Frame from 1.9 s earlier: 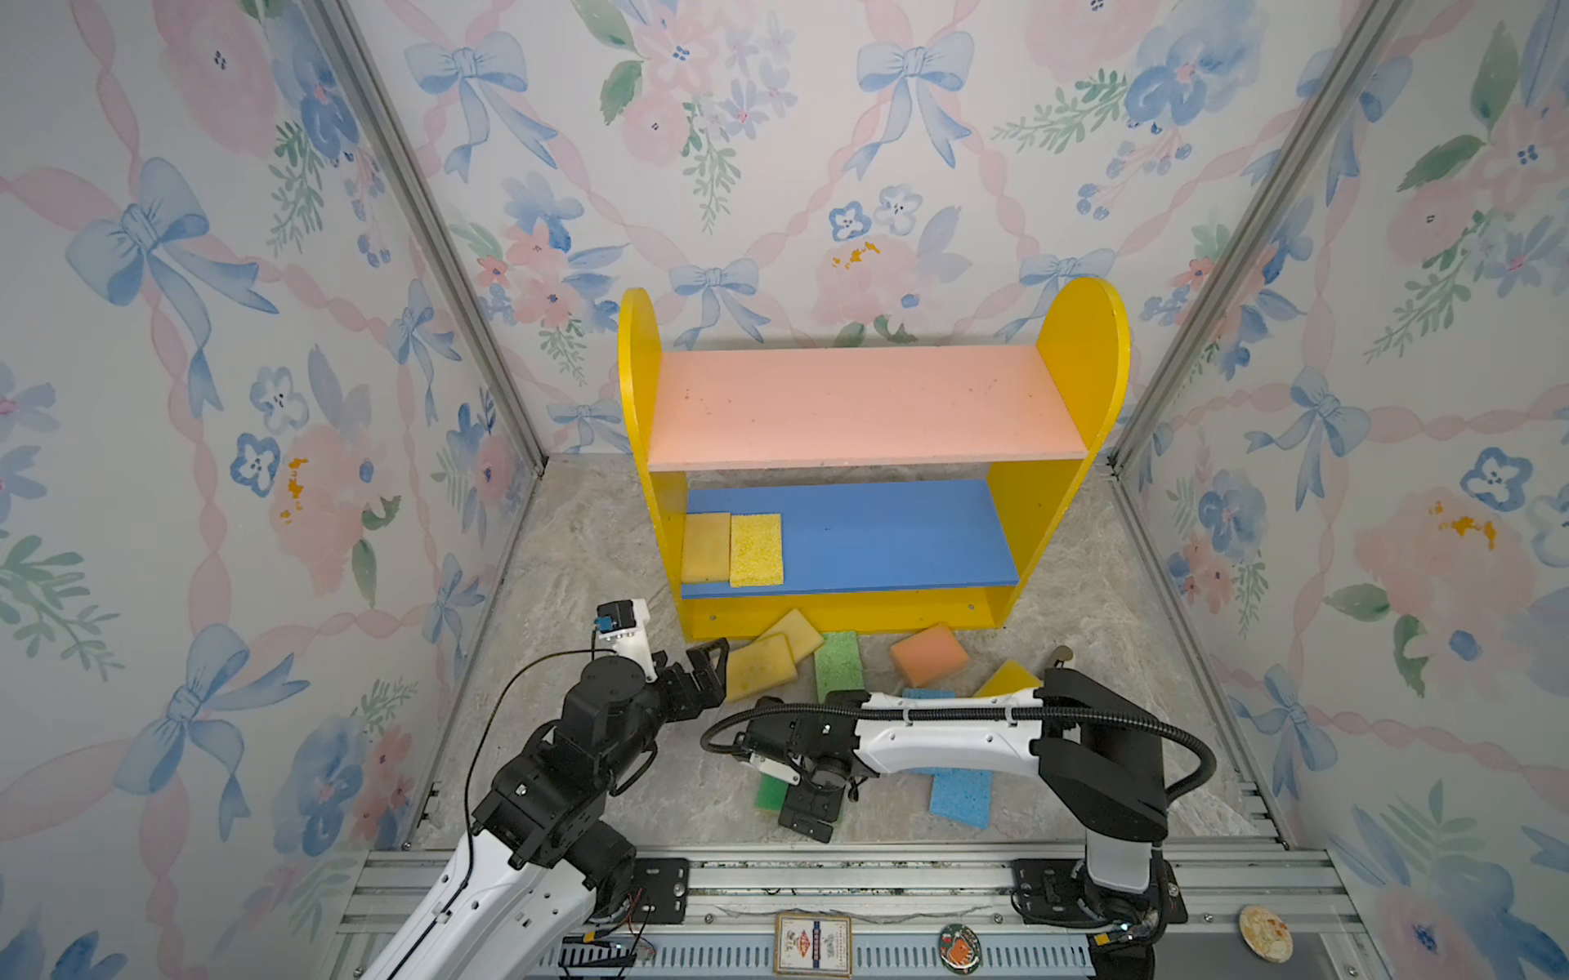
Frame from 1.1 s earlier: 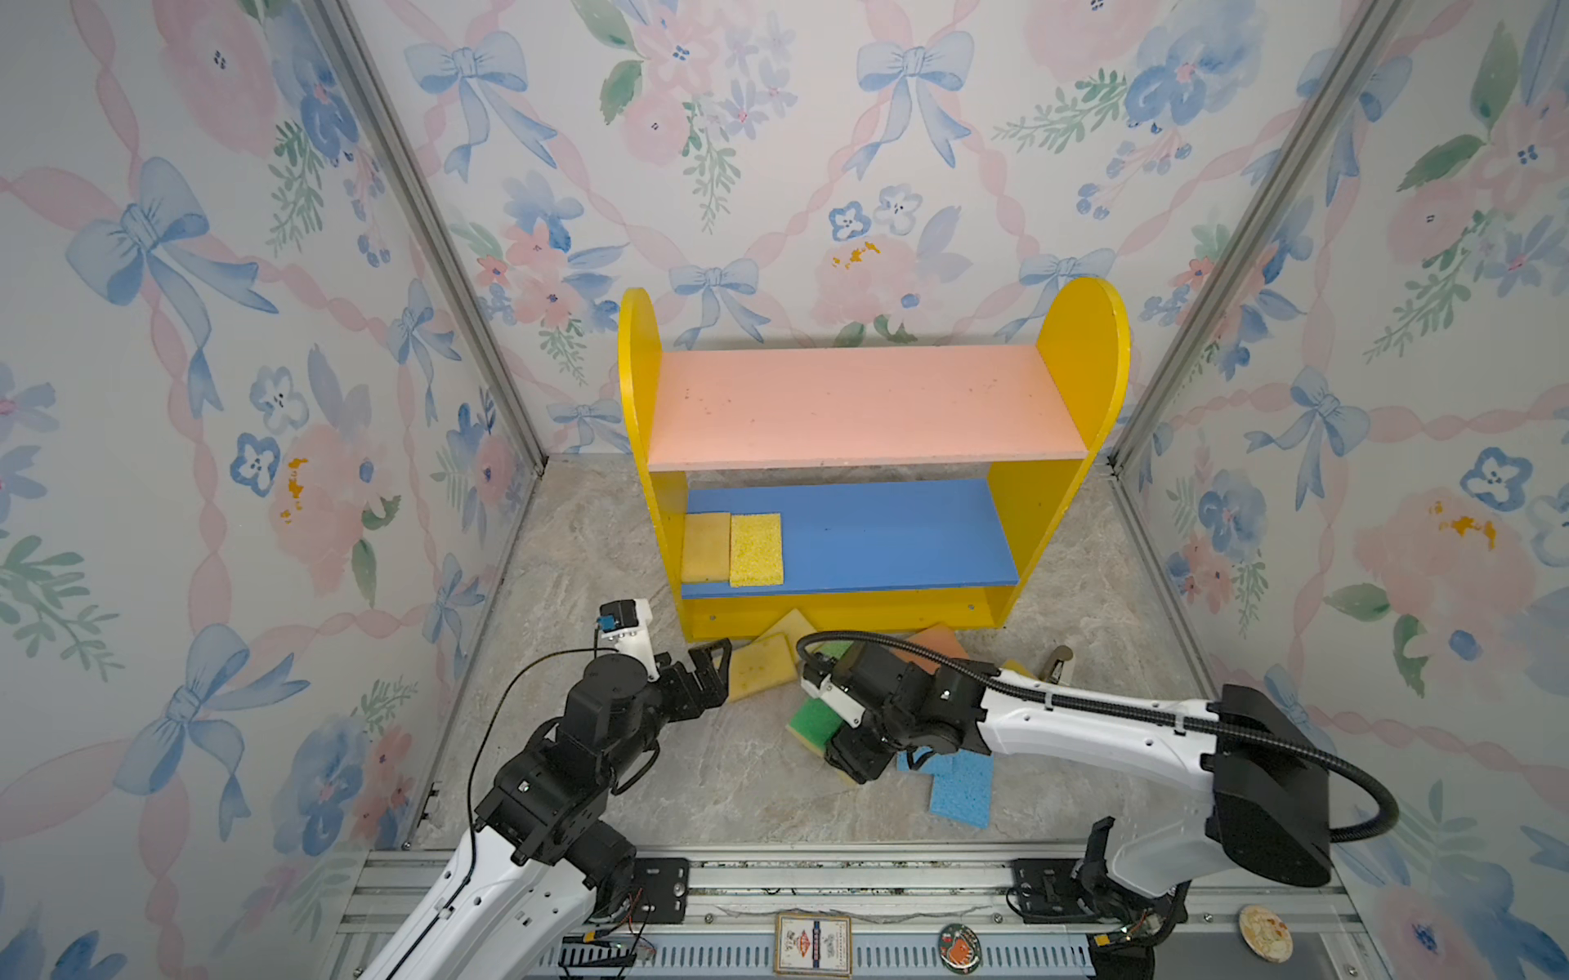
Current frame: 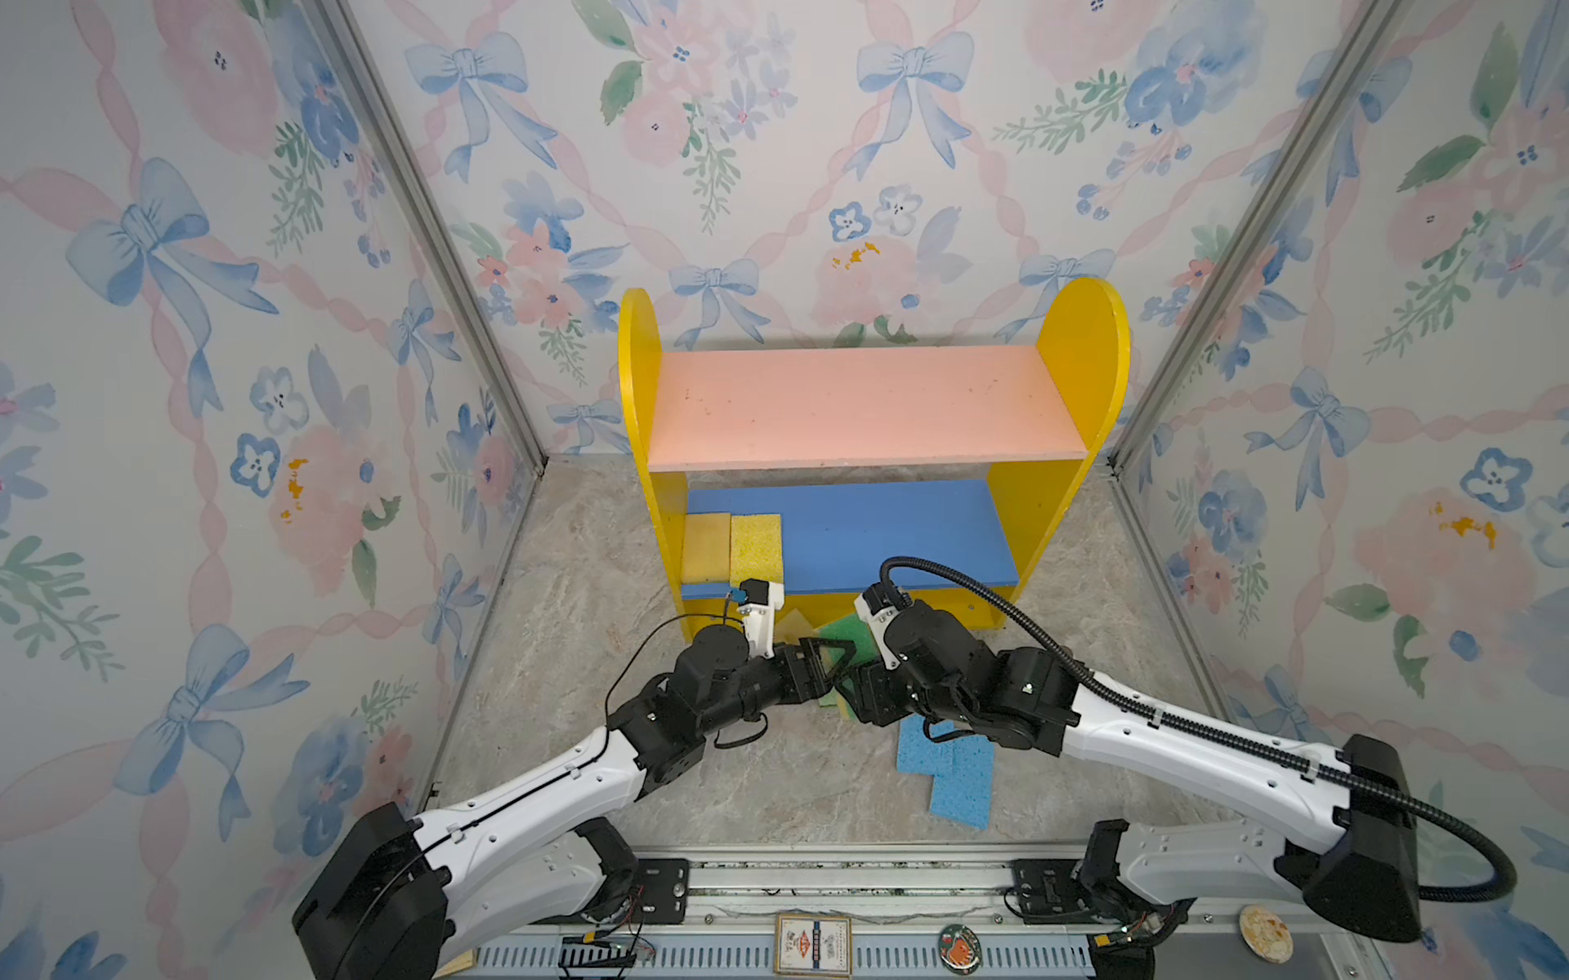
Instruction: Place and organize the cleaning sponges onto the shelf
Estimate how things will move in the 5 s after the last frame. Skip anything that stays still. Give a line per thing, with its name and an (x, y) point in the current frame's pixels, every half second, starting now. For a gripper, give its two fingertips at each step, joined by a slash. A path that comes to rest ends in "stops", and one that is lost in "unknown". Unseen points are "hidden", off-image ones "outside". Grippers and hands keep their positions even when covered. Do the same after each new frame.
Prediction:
dark green sponge: (848, 649) (844, 649) (838, 651) (830, 652) (822, 654) (812, 650) (827, 631) (851, 573) (834, 557) (814, 545) (805, 543)
robot's left gripper: (821, 651)/(853, 647) (837, 646)/(843, 645) (802, 626)/(807, 625) (808, 634)/(810, 634) (809, 632)/(811, 632) (800, 628)/(802, 628) (773, 623)/(792, 621) (673, 594)/(733, 594) (633, 616)/(702, 617) stops
robot's right gripper: (835, 682)/(870, 668) (829, 686)/(870, 668) (853, 673)/(896, 654) (850, 681)/(864, 681) (840, 681)/(845, 682) (841, 682)/(844, 682) (853, 667)/(857, 668) (869, 603)/(875, 606) (833, 567)/(840, 570) (815, 567)/(821, 570) (808, 563)/(828, 575)

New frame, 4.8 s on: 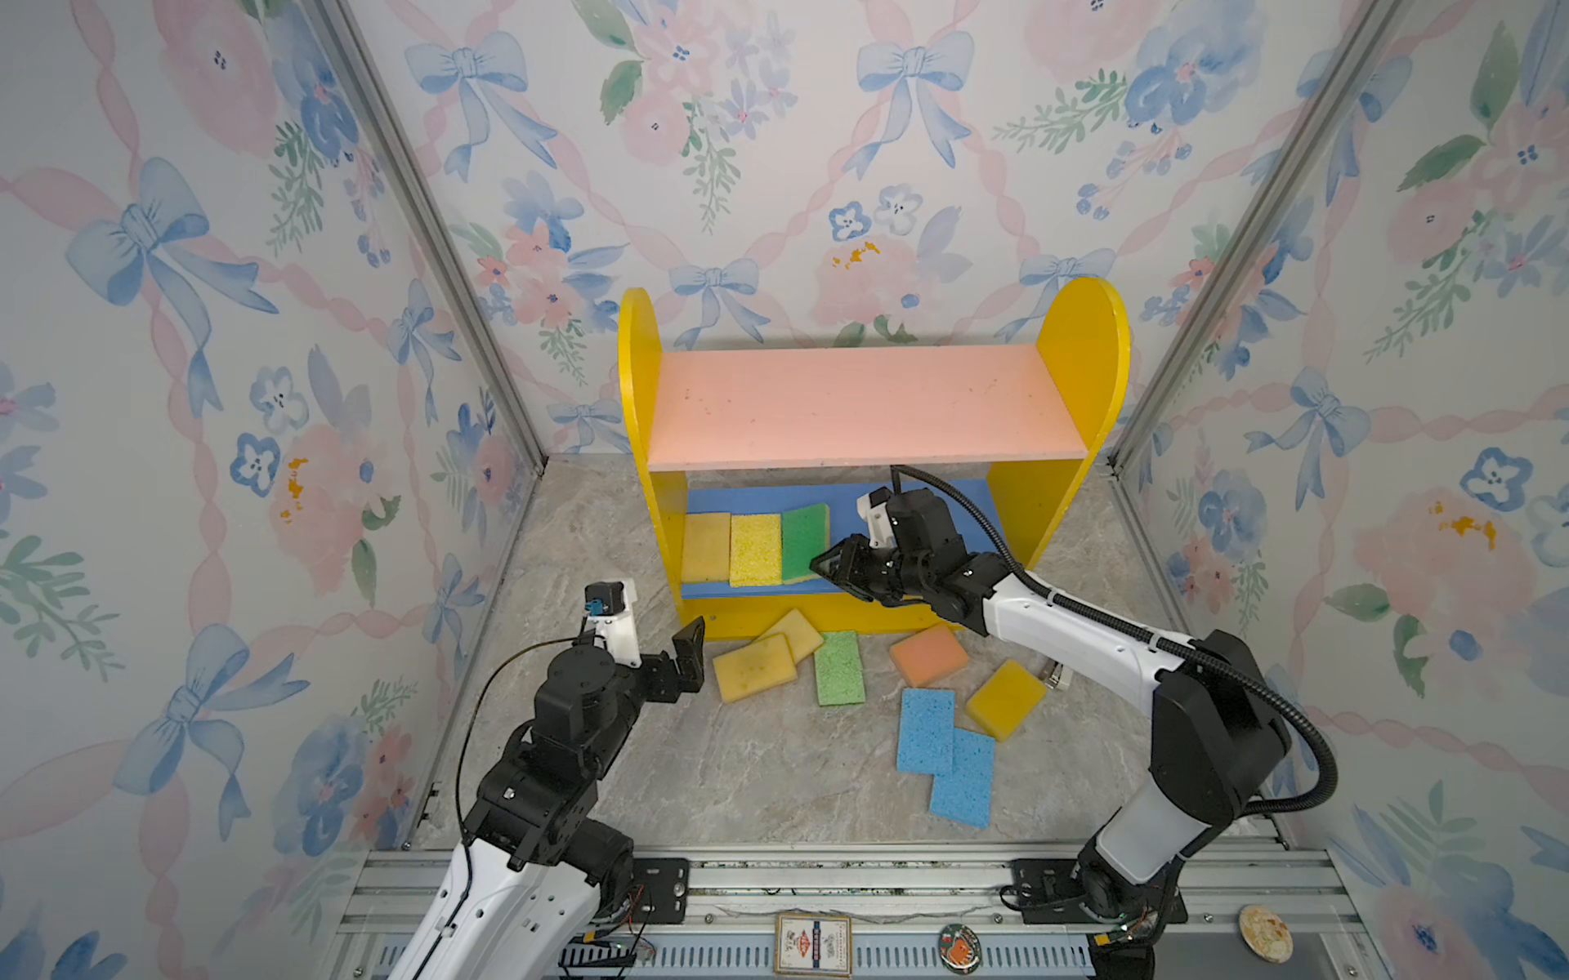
robot's right gripper: (812, 562)/(823, 568) (807, 558)/(839, 573) (796, 549)/(832, 563) (794, 548)/(828, 562) (801, 551)/(836, 563) (836, 595)/(875, 603) (823, 675)/(881, 663) (808, 694)/(866, 677) (812, 693)/(870, 682) (821, 693)/(867, 683) (837, 677)/(880, 668)

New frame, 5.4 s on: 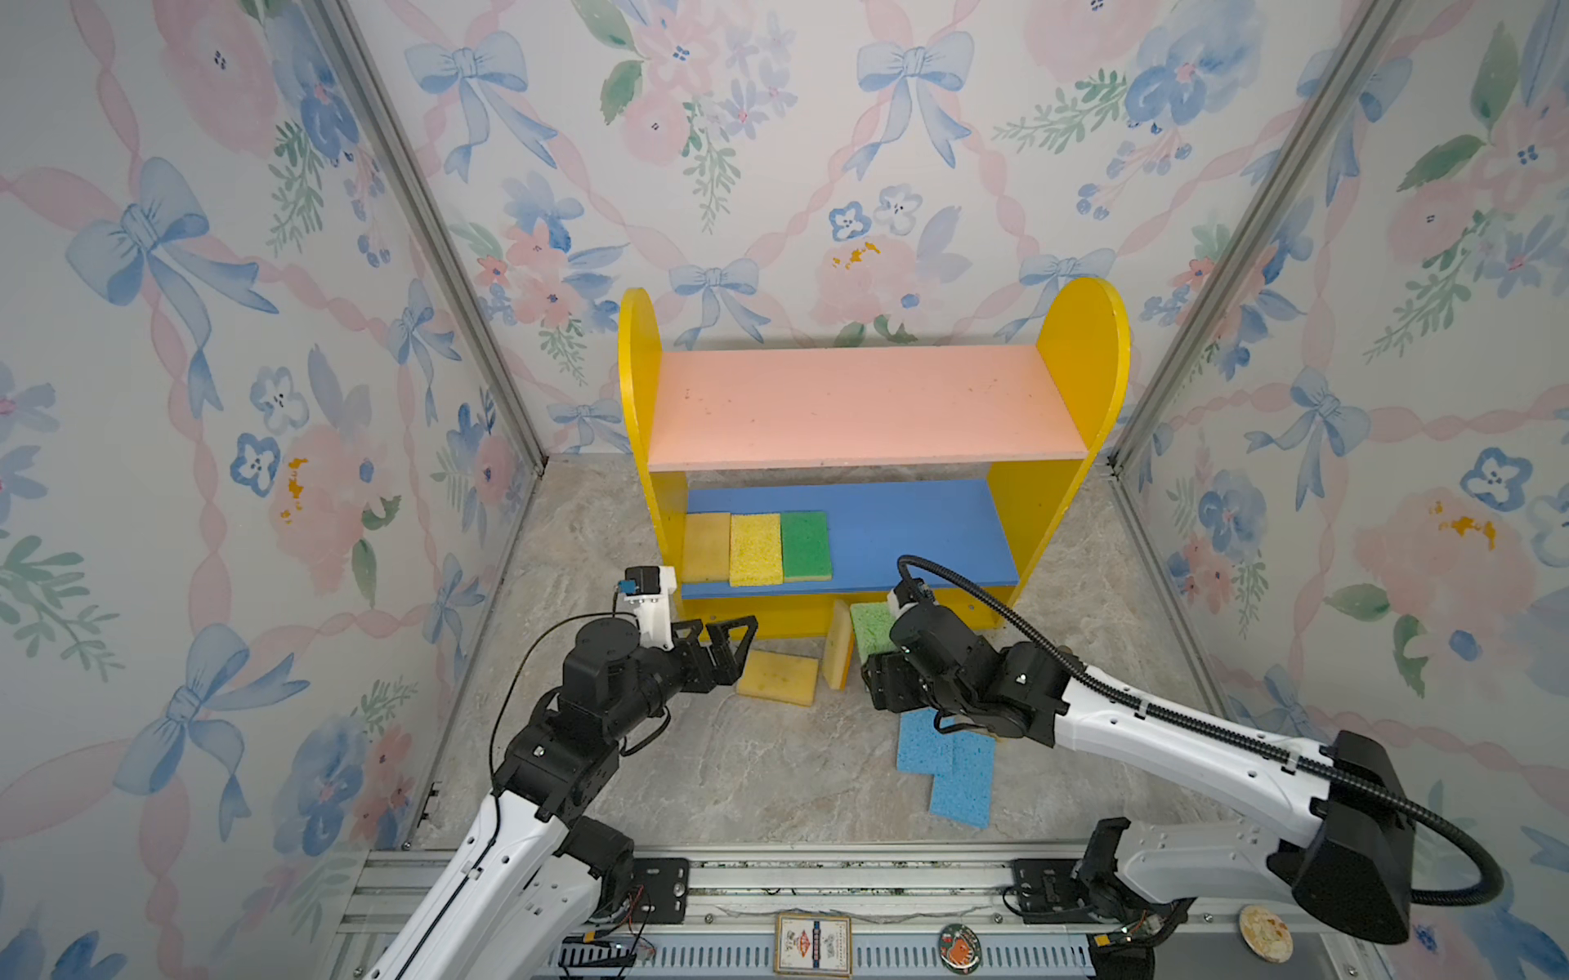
light green sponge: (873, 632) (856, 642) (816, 652) (809, 652) (802, 652) (810, 647) (814, 647) (844, 627) (889, 580) (886, 546) (863, 527)
robot's left gripper: (701, 624)/(754, 622) (775, 662)/(805, 656) (786, 654)/(805, 649) (792, 651)/(797, 649) (776, 638)/(780, 637) (795, 624)/(797, 624) (795, 624)/(796, 624) (788, 629)/(800, 628) (713, 589)/(764, 596) (616, 613)/(688, 614) (633, 621)/(703, 626)
robot's right gripper: (863, 672)/(907, 664) (844, 686)/(885, 670) (809, 701)/(847, 676) (795, 708)/(840, 675) (831, 670)/(872, 651) (831, 685)/(847, 679) (832, 681)/(838, 679) (857, 671)/(861, 670) (921, 608)/(926, 609) (900, 570)/(905, 571) (879, 555)/(883, 556)

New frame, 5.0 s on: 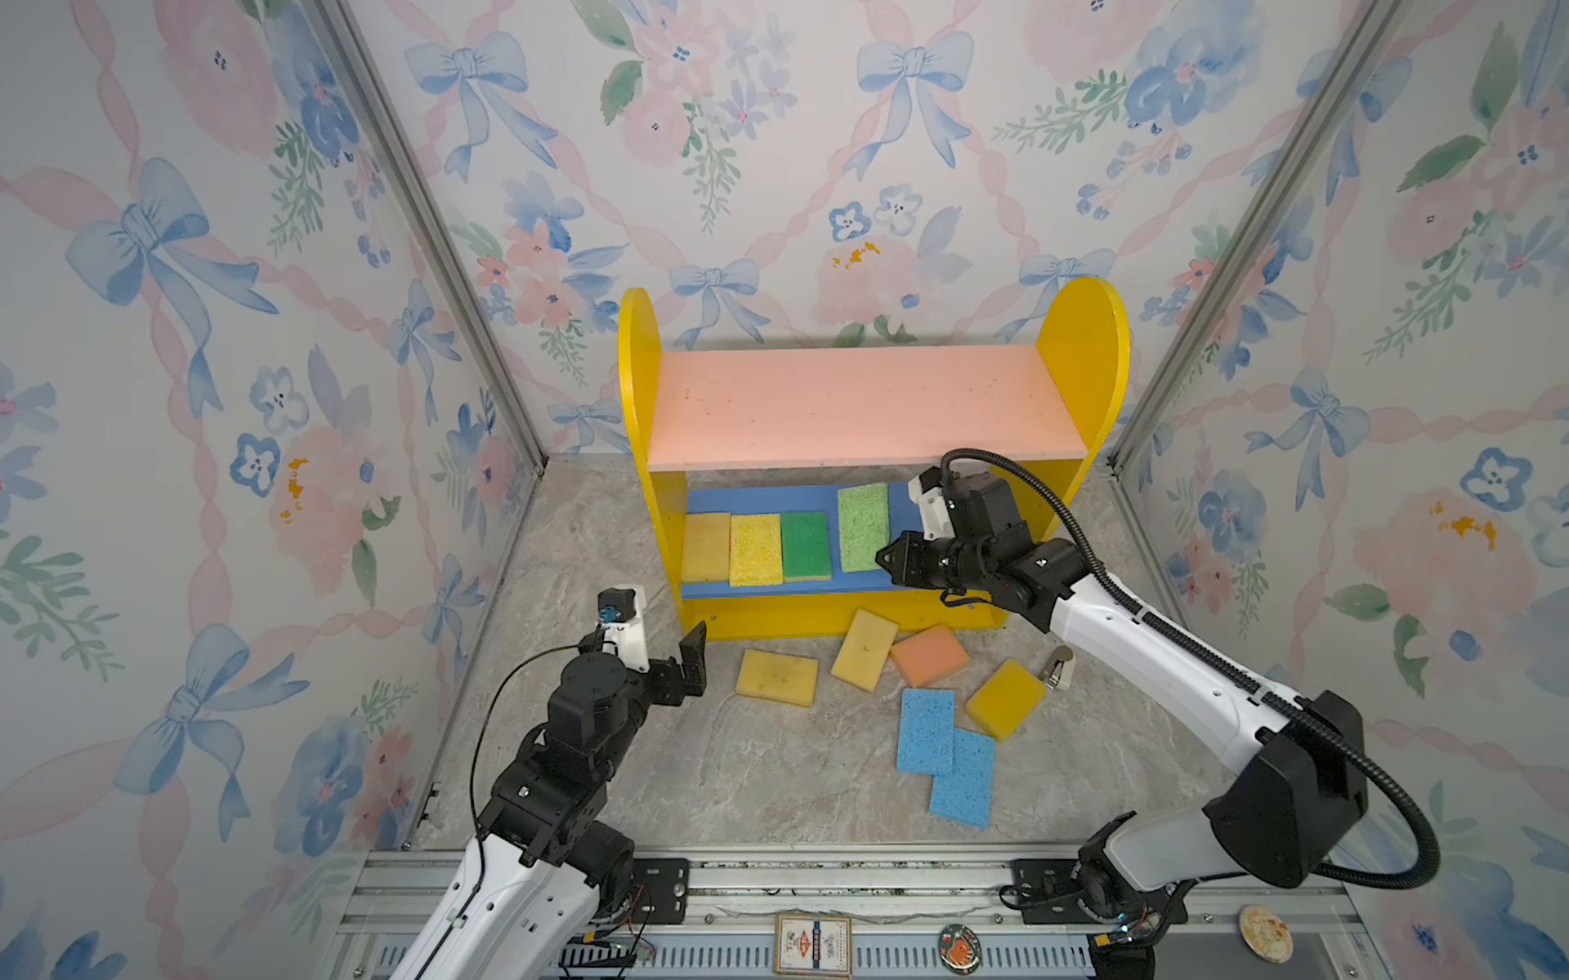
robot's right gripper: (879, 555)/(883, 556) (870, 554)/(875, 555) (868, 554)/(874, 555) (858, 558)/(881, 563) (853, 552)/(895, 561) (841, 549)/(888, 559) (836, 545)/(881, 556) (832, 541)/(877, 553) (837, 540)/(882, 551) (892, 582)/(945, 589) (988, 676)/(1050, 704)

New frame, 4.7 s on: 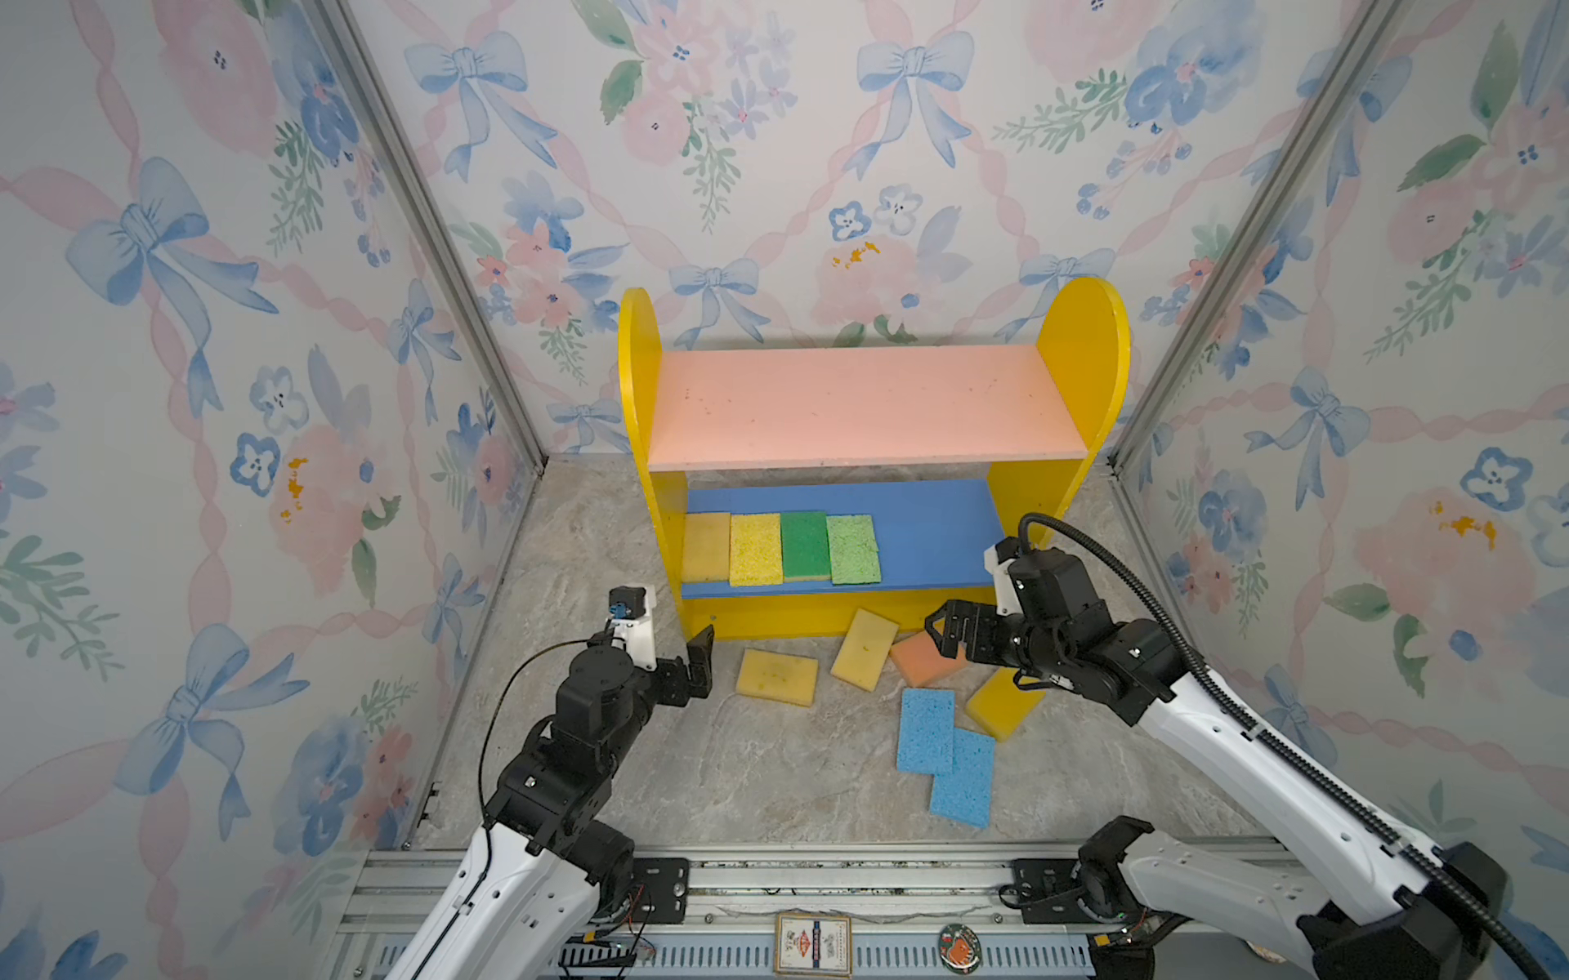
orange sponge: (929, 654) (929, 654) (929, 654) (929, 654) (929, 654) (926, 654) (923, 653) (933, 655) (927, 645) (899, 651) (868, 664)
robot's left gripper: (643, 623)/(711, 630) (642, 623)/(710, 629) (641, 623)/(710, 629) (642, 623)/(710, 629) (642, 623)/(711, 629) (642, 622)/(710, 628) (642, 622)/(710, 628) (641, 621)/(709, 628) (682, 618)/(740, 619) (775, 628)/(801, 621) (799, 632)/(821, 626)
robot's right gripper: (927, 622)/(985, 631) (984, 682)/(1045, 712) (974, 680)/(1034, 711) (979, 684)/(1036, 716) (974, 662)/(1031, 697) (933, 631)/(983, 667) (911, 633)/(959, 668) (929, 646)/(950, 660) (917, 621)/(944, 630) (880, 647)/(897, 643) (844, 661)/(855, 653)

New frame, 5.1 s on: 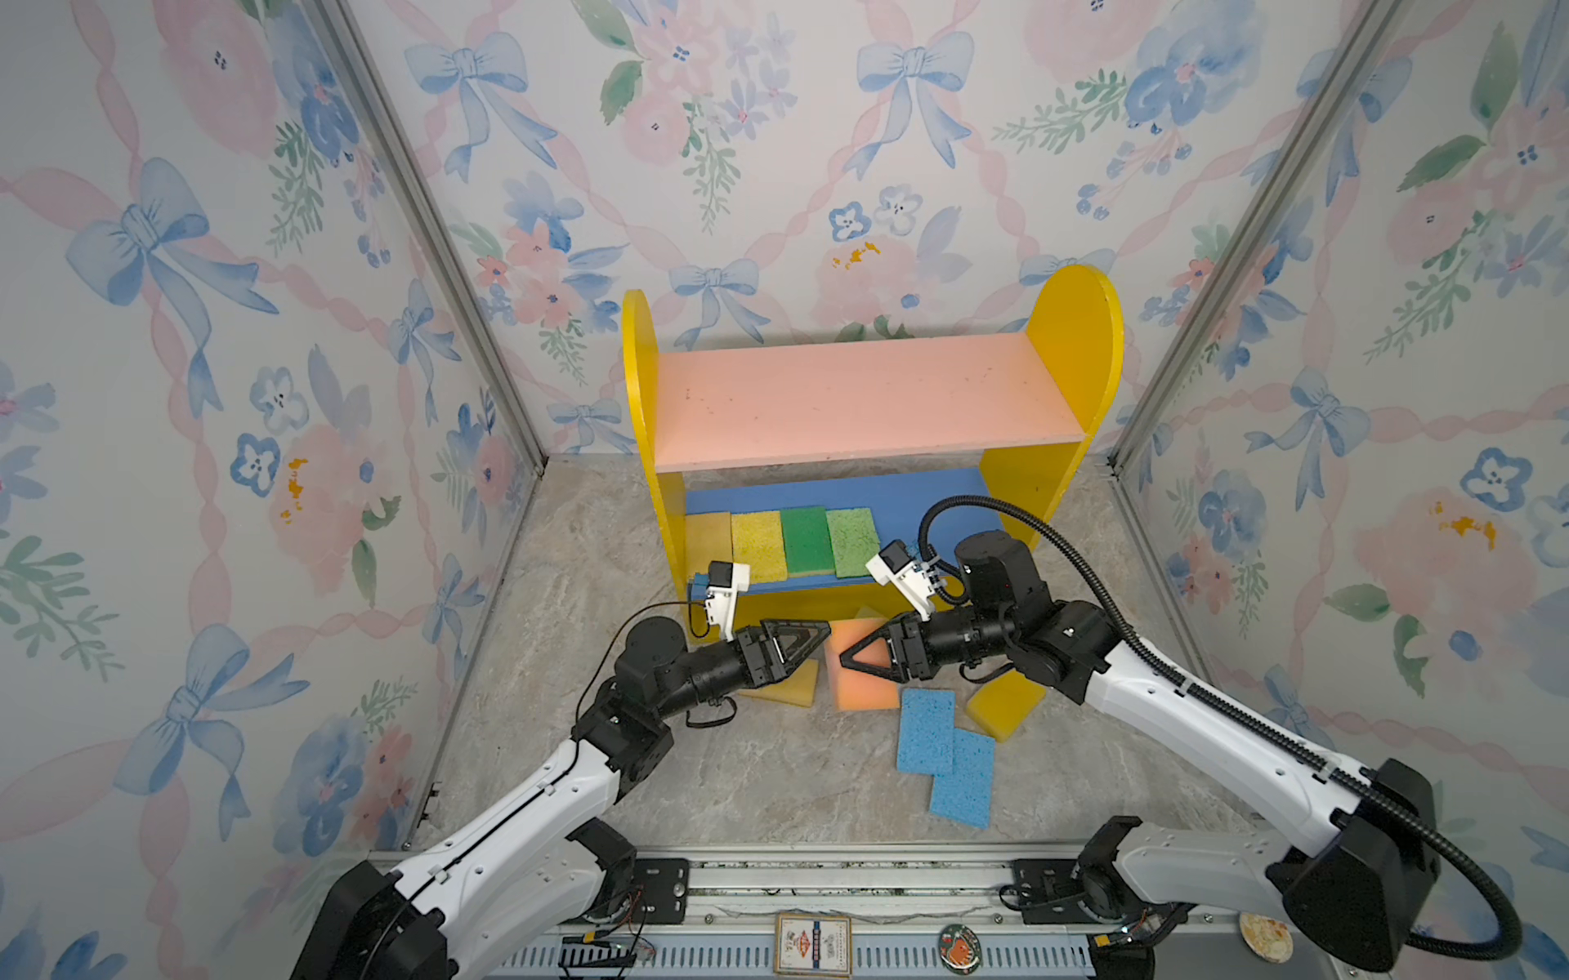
orange sponge: (865, 664) (856, 671) (851, 669) (824, 618) (814, 599) (815, 601) (816, 604) (827, 599) (880, 569) (911, 547) (917, 532)
robot's left gripper: (807, 634)/(827, 629) (835, 641)/(846, 639) (839, 638)/(841, 637) (802, 582)/(803, 580) (794, 577)/(794, 575) (799, 581)/(799, 579) (799, 581)/(799, 579) (799, 584)/(799, 579) (779, 601)/(782, 583) (679, 580)/(733, 573) (657, 619)/(719, 619)
robot's right gripper: (841, 661)/(853, 653) (830, 668)/(841, 659) (824, 672)/(848, 653) (891, 631)/(914, 617) (853, 629)/(874, 626) (848, 616)/(861, 614) (846, 617)/(856, 616) (846, 619)/(851, 619) (887, 597)/(895, 598) (933, 553)/(946, 556) (925, 541)/(937, 545)

